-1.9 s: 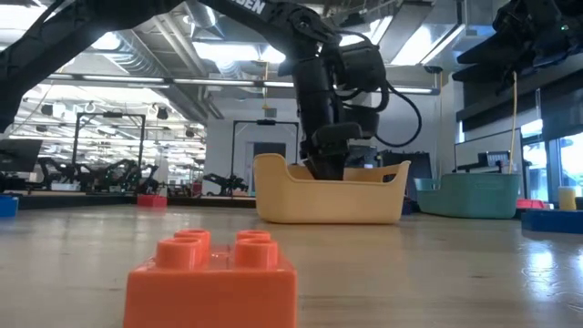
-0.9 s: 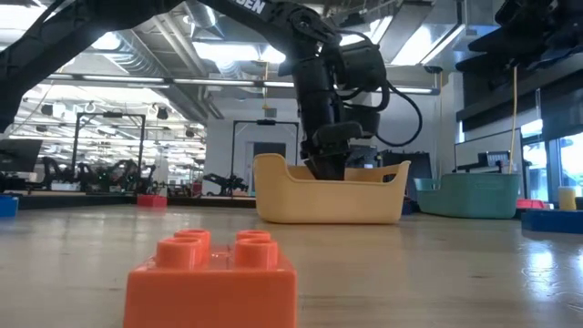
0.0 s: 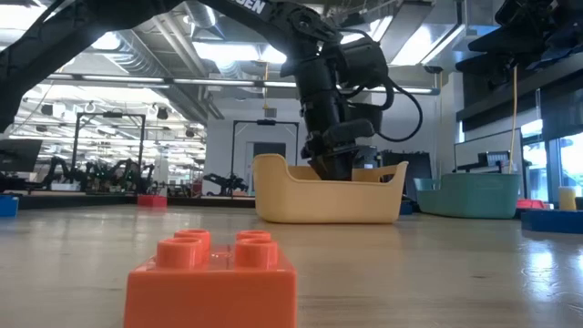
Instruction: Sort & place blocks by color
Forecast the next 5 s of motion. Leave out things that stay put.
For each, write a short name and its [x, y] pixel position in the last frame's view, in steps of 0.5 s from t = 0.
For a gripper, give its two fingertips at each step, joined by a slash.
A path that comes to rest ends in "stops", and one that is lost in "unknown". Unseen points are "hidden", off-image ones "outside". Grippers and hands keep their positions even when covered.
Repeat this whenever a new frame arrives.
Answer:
orange toy brick: hidden hidden hidden hidden hidden hidden [346, 179] [343, 171] [341, 162] [338, 155] [338, 158]
robot's left gripper: [342, 200]/[347, 201] [345, 200]/[351, 200] [344, 199]/[351, 199] [342, 200]/[351, 194] [342, 200]/[350, 196] [342, 197]/[349, 193] [342, 181]/[349, 175] [333, 159]/[339, 149] [330, 158]/[336, 148] [333, 155]/[336, 142] [332, 156]/[333, 142]
robot's right gripper: [471, 46]/[459, 66] [471, 46]/[459, 66] [471, 46]/[459, 66] [471, 46]/[459, 66] [470, 45]/[458, 65] [465, 26]/[454, 50] [441, 34]/[433, 61] [398, 71]/[387, 94] [363, 116]/[355, 132] [369, 123]/[357, 137] [369, 132]/[354, 144]

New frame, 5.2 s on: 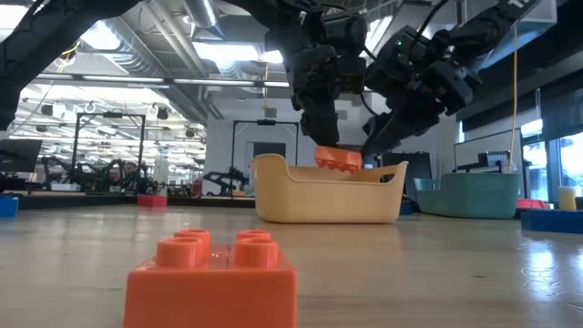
long blue block: [555, 220] [555, 220] [555, 220] [555, 220] [555, 220] [555, 220] [555, 220] [533, 202] [496, 171] [462, 141] [454, 159]
robot's left gripper: [336, 155]/[337, 141] [338, 153]/[338, 139] [307, 119]/[309, 108] [273, 83]/[276, 74] [255, 68]/[258, 60] [251, 69]/[254, 61] [252, 69]/[254, 60] [252, 69]/[254, 60] [248, 66]/[249, 58] [245, 54]/[246, 45] [246, 54]/[247, 44]
robot's right gripper: [375, 142]/[360, 153] [371, 154]/[357, 165] [378, 90]/[368, 104] [425, 52]/[420, 76] [445, 64]/[448, 90] [555, 141]/[556, 154] [574, 212]/[567, 218] [574, 237]/[567, 237] [503, 197]/[503, 200] [461, 142]/[468, 143] [452, 164]/[461, 164]

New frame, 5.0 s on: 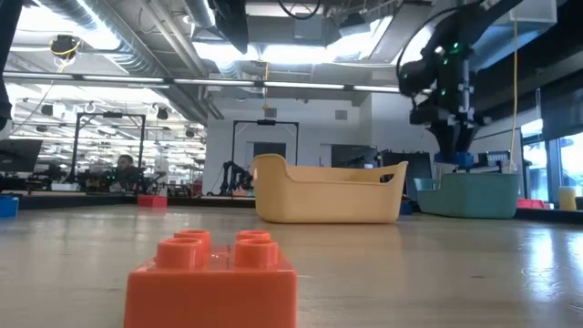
robot's left gripper: [246, 54]/[247, 44] [246, 54]/[247, 44] [246, 54]/[247, 45] [246, 54]/[247, 45] [237, 57]/[237, 47] [194, 52]/[197, 41] [111, 51]/[130, 36] outside outside outside outside
robot's right gripper: [452, 164]/[461, 164] [453, 200]/[461, 199] [454, 210]/[465, 208] [454, 200]/[467, 198] [435, 154]/[444, 154] [415, 89]/[420, 99] [423, 35]/[425, 47] [431, 15]/[433, 29] stops

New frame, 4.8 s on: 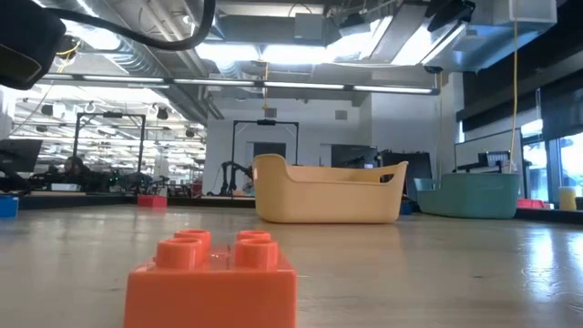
pinkish red block: hidden hidden hidden hidden hidden hidden [299, 161] [303, 187] hidden hidden hidden
robot's left gripper: outside outside outside outside [151, 98]/[162, 87] [274, 104]/[283, 98] [303, 174]/[312, 170] [298, 202]/[307, 200] [295, 204]/[308, 201] [318, 138]/[332, 132] [287, 133]/[303, 127]
robot's right gripper: [430, 15]/[433, 29] [430, 15]/[433, 29] outside/[429, 3] outside outside outside outside/[426, 8] outside/[425, 7] outside/[425, 7] [433, 29]/[427, 44] [421, 40]/[422, 51]

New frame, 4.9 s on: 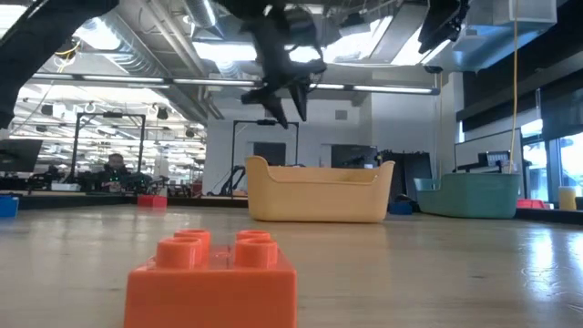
robot's left gripper: [290, 128]/[306, 121] [289, 162]/[304, 156] [290, 192]/[305, 188] [293, 198]/[309, 194] [293, 203]/[309, 197] [299, 205]/[315, 198] [299, 205]/[315, 199] [284, 208]/[301, 202] [265, 204]/[282, 199] [278, 199]/[294, 194] [281, 198]/[297, 193]

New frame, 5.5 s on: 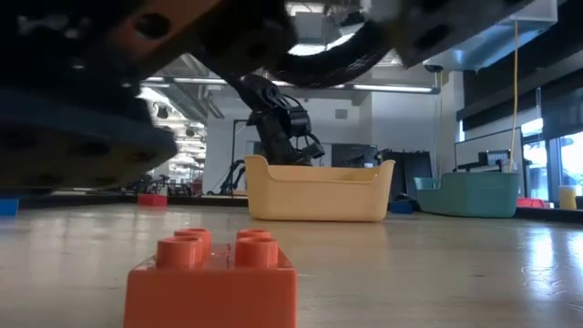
small red block: hidden hidden [251, 205] [249, 204] [248, 204] [245, 204] [243, 203] [255, 166] [292, 77] [310, 42] [324, 21]
robot's left gripper: [291, 208]/[307, 201] [253, 207]/[269, 204] [237, 194]/[252, 193] [248, 187]/[263, 186] [244, 205]/[260, 205] [240, 208]/[255, 208] [234, 213]/[245, 212] [244, 179]/[253, 177] [293, 85]/[299, 75] [333, 25]/[334, 9] [334, 21]/[336, 4]
robot's right gripper: [420, 45]/[423, 54] [420, 45]/[423, 54] [420, 45]/[423, 54] [420, 45]/[423, 54] [420, 45]/[423, 54] [420, 45]/[423, 54] [420, 45]/[423, 54] [420, 44]/[423, 54] [416, 30]/[408, 39] [387, 12]/[371, 15] outside

